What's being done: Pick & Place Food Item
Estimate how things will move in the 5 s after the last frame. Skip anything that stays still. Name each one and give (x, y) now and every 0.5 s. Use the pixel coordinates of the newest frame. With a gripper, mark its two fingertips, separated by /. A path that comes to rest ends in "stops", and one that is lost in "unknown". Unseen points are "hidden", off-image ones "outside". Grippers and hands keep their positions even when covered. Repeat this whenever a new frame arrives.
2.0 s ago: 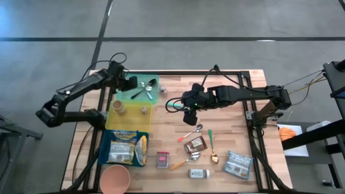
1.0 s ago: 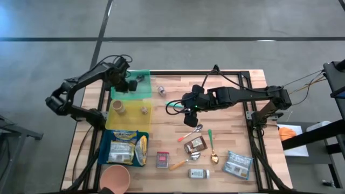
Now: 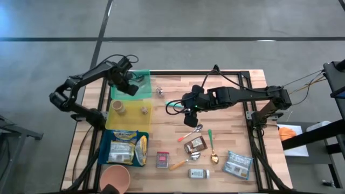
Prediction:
robot's left gripper: (129, 93)/(129, 94) (128, 94)/(128, 94) (126, 97)/(126, 97) (123, 96)/(124, 96) (122, 94)/(124, 95) (122, 94)/(124, 95) (121, 95)/(125, 97) (120, 94)/(126, 98) (121, 91)/(127, 95) (141, 92)/(146, 97) (155, 94)/(159, 99)
robot's right gripper: (182, 111)/(185, 103) (183, 112)/(185, 104) (183, 113)/(185, 105) (183, 113)/(185, 105) (184, 113)/(186, 105) (184, 113)/(186, 104) (184, 113)/(186, 105) (184, 114)/(186, 106) (184, 113)/(187, 105) (188, 108)/(192, 102) (188, 107)/(192, 100)

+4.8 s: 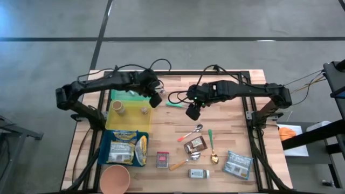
robot's left gripper: (155, 92)/(160, 98) (150, 103)/(154, 109) (147, 105)/(151, 111) (144, 106)/(149, 111) (145, 106)/(149, 111) (153, 105)/(158, 106) (160, 102)/(165, 102) (161, 102)/(165, 101) (164, 101)/(166, 101) stops
robot's right gripper: (189, 107)/(193, 101) (185, 105)/(189, 99) (180, 108)/(183, 103) (182, 111)/(184, 107) (184, 109)/(184, 109) (184, 109)/(184, 108) (181, 109)/(181, 108) (176, 109)/(176, 109) (175, 109)/(175, 109) stops

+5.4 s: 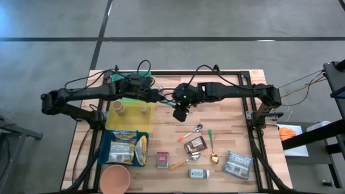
mint-handled spoon: (174, 104) (154, 90) (141, 82) (138, 85) (136, 87) (137, 87) (137, 86) (135, 86) (134, 85) (135, 85) (131, 86)
robot's left gripper: (165, 99)/(166, 99) (150, 86)/(151, 86) (130, 79)/(131, 79) (127, 82)/(128, 82) (129, 84)/(131, 84) (127, 85)/(129, 84) (128, 86)/(129, 85) (126, 89)/(126, 89) (128, 87)/(128, 87) (131, 88)/(132, 88) (150, 79)/(154, 84)
robot's right gripper: (173, 107)/(175, 102) (174, 108)/(177, 100) (176, 112)/(179, 103) (176, 113)/(179, 104) (177, 115)/(180, 107) (177, 116)/(180, 108) (177, 116)/(180, 108) (178, 118)/(181, 109) (178, 118)/(181, 109) (181, 118)/(184, 110) (184, 119)/(188, 110)

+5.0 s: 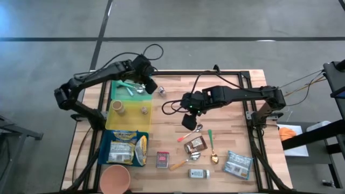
robot's left gripper: (150, 79)/(154, 84) (155, 85)/(156, 92) (164, 87)/(161, 94) (164, 90)/(160, 96) (164, 88)/(160, 94) (164, 89)/(160, 93) (163, 91)/(162, 93) (166, 100)/(166, 100) (168, 89)/(167, 91) (166, 90)/(160, 95) (167, 94)/(160, 98)
robot's right gripper: (184, 119)/(188, 110) (187, 116)/(191, 108) (188, 121)/(192, 112) (188, 122)/(192, 113) stops

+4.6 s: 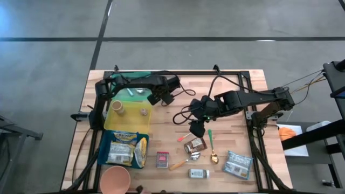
small spice shaker with silver cap: hidden hidden hidden hidden hidden hidden hidden hidden (246, 141) (246, 151) (245, 155)
robot's left gripper: (167, 92)/(160, 97) (167, 93)/(161, 98) (167, 96)/(163, 100) (167, 96)/(163, 100) (171, 91)/(168, 96) (173, 89)/(173, 90) (174, 88)/(175, 89) (176, 93)/(176, 93) stops
robot's right gripper: (189, 124)/(193, 115) (189, 124)/(193, 115) (189, 124)/(193, 115) (189, 124)/(193, 115) (189, 120)/(193, 111) (192, 103)/(197, 95) (201, 96)/(207, 88) (214, 109)/(218, 101) (221, 124)/(225, 117) (224, 131)/(228, 124) (236, 146)/(240, 139)

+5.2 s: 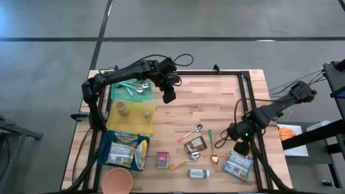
light blue snack bag: (238, 166) (238, 166) (238, 166) (238, 166) (238, 166) (236, 165) (232, 158) (223, 146) (211, 124) (201, 104) (197, 97)
robot's left gripper: (175, 94)/(175, 95) (175, 95)/(175, 95) (174, 95)/(174, 95) (174, 94)/(174, 95) (173, 94)/(173, 94) (172, 93)/(173, 93) (171, 92)/(171, 92) (170, 91)/(171, 93) (174, 93)/(176, 100) (180, 88)/(185, 97) (182, 95)/(187, 104)
robot's right gripper: (242, 150)/(245, 143) (231, 153)/(236, 147) (229, 154)/(235, 149) (228, 154)/(233, 151) (231, 154)/(232, 154) (230, 154)/(230, 154) (226, 151)/(226, 151) (221, 143)/(221, 143) (213, 119)/(213, 119) (206, 97)/(206, 97) (202, 88)/(202, 88)

